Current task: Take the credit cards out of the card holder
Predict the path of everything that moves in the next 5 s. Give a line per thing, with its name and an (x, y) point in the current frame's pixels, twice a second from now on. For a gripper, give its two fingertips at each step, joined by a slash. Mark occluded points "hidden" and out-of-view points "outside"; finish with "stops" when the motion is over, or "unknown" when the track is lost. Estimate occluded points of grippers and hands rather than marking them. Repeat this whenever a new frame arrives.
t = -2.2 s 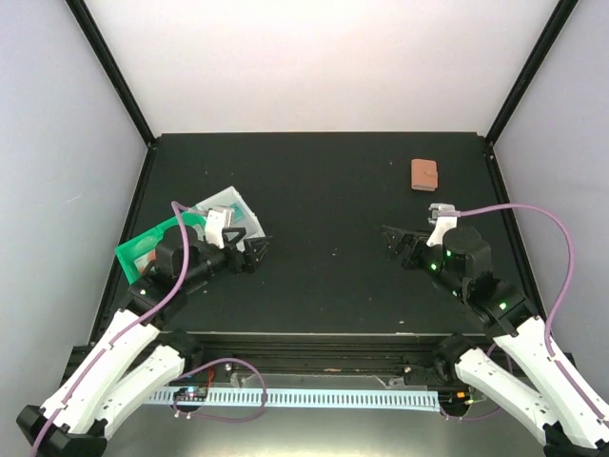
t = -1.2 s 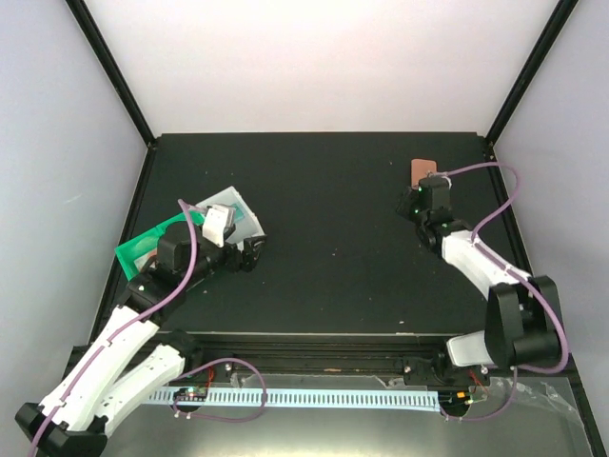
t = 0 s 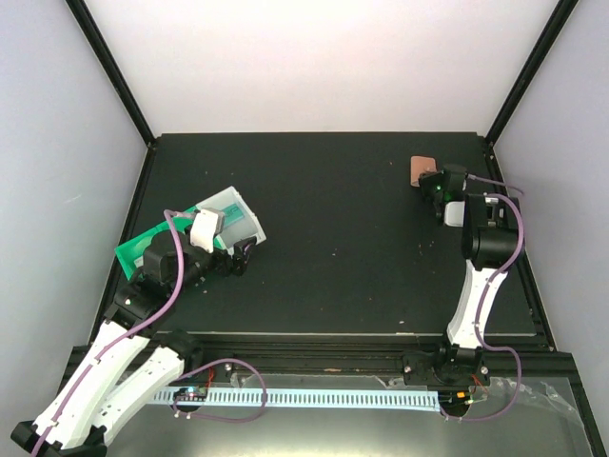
pink leather card holder: (423, 172) (423, 171) (421, 178) (400, 206) (371, 240) (342, 265) (342, 267) (339, 273) (335, 279) stops
robot's left gripper: (221, 225)/(256, 239) (222, 225)/(256, 239) (221, 225)/(256, 239) (222, 226)/(256, 239) (230, 233)/(262, 241) (244, 244)/(271, 249) (258, 257)/(281, 262) stops
robot's right gripper: (423, 175)/(425, 184) (424, 181)/(424, 182) (423, 185)/(423, 185) (415, 214)/(415, 214) (380, 250)/(381, 250) (355, 277)/(358, 279) (348, 253)/(359, 255) (342, 269)/(353, 268) (340, 277)/(350, 276) (332, 275)/(340, 273) (333, 275)/(339, 274)

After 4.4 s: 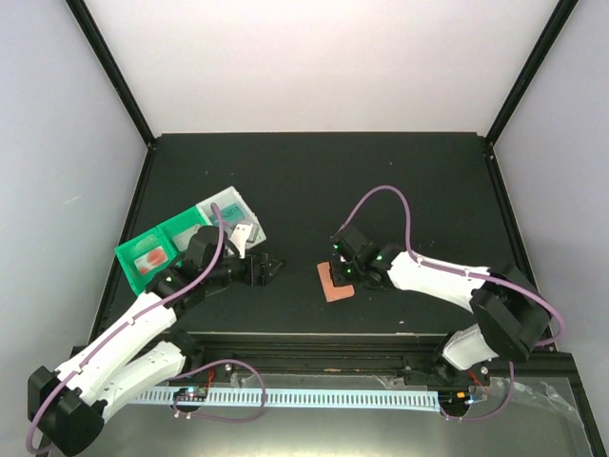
pink leather card holder: (335, 280) (335, 280) (336, 281) (338, 283) (337, 283) (335, 281) (333, 280) (323, 278) (312, 275) (308, 277) (310, 286)
robot's left gripper: (263, 256)/(285, 262) (262, 257)/(284, 262) (262, 257)/(284, 262) (261, 257)/(284, 263) (261, 257)/(283, 263) (259, 255)/(281, 261) (263, 263)/(284, 266) (286, 274)/(300, 274) (296, 271)/(305, 268) (299, 273)/(301, 272) (301, 285)/(304, 284)
robot's right gripper: (332, 273)/(340, 272) (332, 277)/(339, 275) (335, 276)/(341, 274) (336, 278)/(342, 276) (338, 280)/(344, 277) (342, 277)/(342, 277) (338, 273)/(338, 273) (324, 261)/(325, 261) (316, 262)/(316, 262) (323, 268)/(323, 268) (330, 279)/(330, 279)

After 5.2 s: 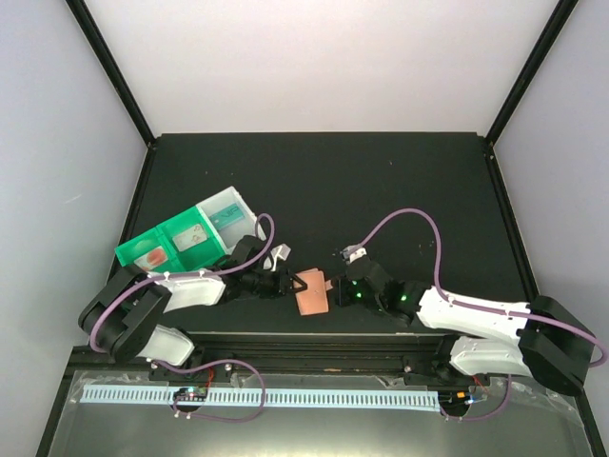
robot's left gripper: (299, 289)/(306, 287) (291, 285)/(306, 283) (289, 282)/(305, 280) (283, 286)/(298, 285) (283, 290)/(296, 289) (282, 290)/(294, 288) (280, 291)/(293, 289) (285, 293)/(298, 289) (302, 289)/(310, 285) stops
robot's right gripper: (332, 281)/(332, 281) (333, 279)/(333, 279) (326, 272)/(326, 272) (350, 283)/(351, 283) (340, 280)/(352, 279) (321, 277)/(332, 275) (321, 288)/(328, 286) (328, 292)/(332, 291) stops

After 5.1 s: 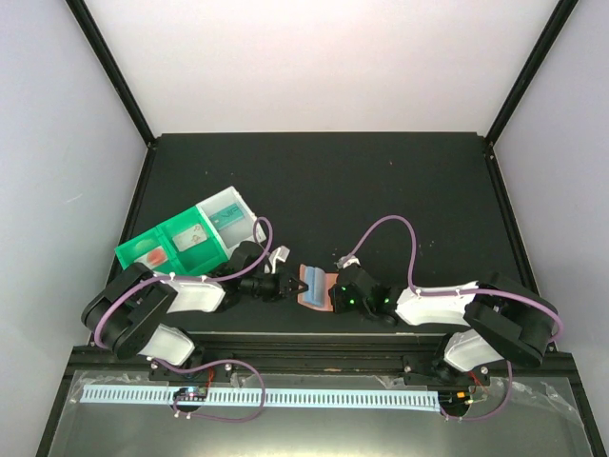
robot's left gripper: (305, 289)/(307, 288) (301, 290)/(303, 290) (297, 294)/(301, 292) (298, 294)/(302, 293) (298, 293)/(299, 293) stops
robot's right gripper: (329, 292)/(333, 292) (326, 292)/(336, 290) (308, 293)/(328, 289) (304, 290)/(324, 289) (304, 289)/(324, 287) (310, 289)/(328, 288) (325, 282)/(344, 280) (302, 286)/(322, 283) (301, 290)/(319, 288) (300, 288)/(319, 285) (302, 292)/(320, 290)

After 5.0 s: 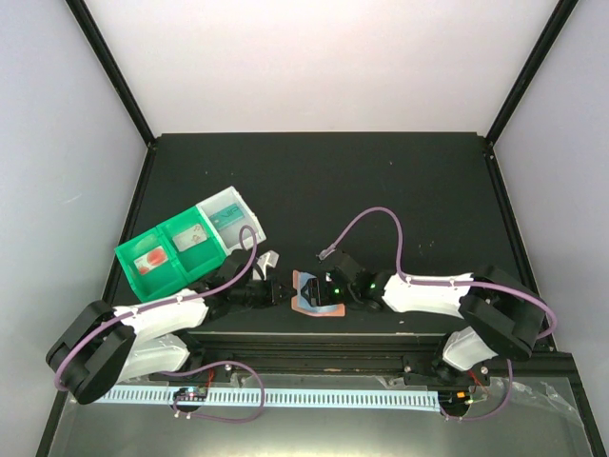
robot's right gripper: (302, 292)/(320, 290) (313, 291)/(331, 288) (316, 286)/(333, 283) (299, 295)/(318, 292) (305, 293)/(321, 291) (319, 289)/(334, 287) (315, 285)/(333, 282) (299, 291)/(317, 289) (300, 292)/(317, 289) (302, 291)/(318, 289) (308, 290)/(323, 288)

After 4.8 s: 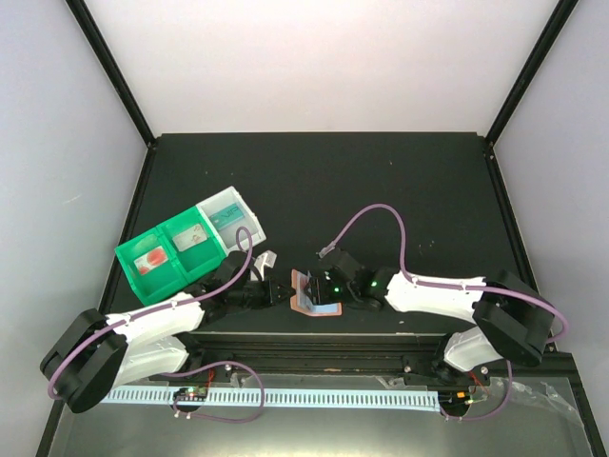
robot's left gripper: (294, 292)/(294, 292) (293, 292)/(294, 292) (287, 294)/(293, 293) (282, 286)/(294, 283) (298, 291)/(308, 289) (303, 295)/(312, 293) (308, 296)/(313, 295) (307, 298)/(313, 296) (306, 299)/(312, 296) (309, 299)/(311, 299) (311, 298)/(311, 298)
robot's right gripper: (305, 290)/(320, 288) (317, 290)/(331, 288) (326, 286)/(332, 285) (324, 291)/(329, 290) (327, 296)/(332, 295) stops

